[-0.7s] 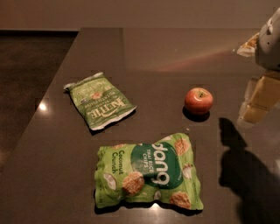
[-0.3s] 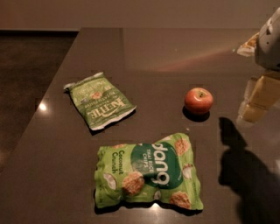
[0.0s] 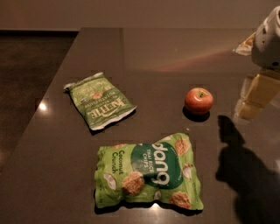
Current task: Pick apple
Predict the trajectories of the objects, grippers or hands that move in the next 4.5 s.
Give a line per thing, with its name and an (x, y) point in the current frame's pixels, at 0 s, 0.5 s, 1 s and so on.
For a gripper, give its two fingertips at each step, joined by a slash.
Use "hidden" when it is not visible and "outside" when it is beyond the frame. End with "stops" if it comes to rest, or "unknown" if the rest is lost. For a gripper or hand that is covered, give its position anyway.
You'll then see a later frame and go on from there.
red apple: (199, 101) (199, 101) (199, 101) (199, 101) (199, 101) (199, 101) (198, 101) (196, 96) (193, 83) (189, 70)
robot gripper: (239, 121)/(236, 51) (224, 116)/(229, 57) (213, 116)/(222, 64) (205, 118)/(216, 72) (200, 123)/(211, 77) (197, 122)/(206, 83) (195, 118)/(201, 88) (194, 110)/(198, 87) (190, 98)/(194, 73) (187, 85)/(191, 59)

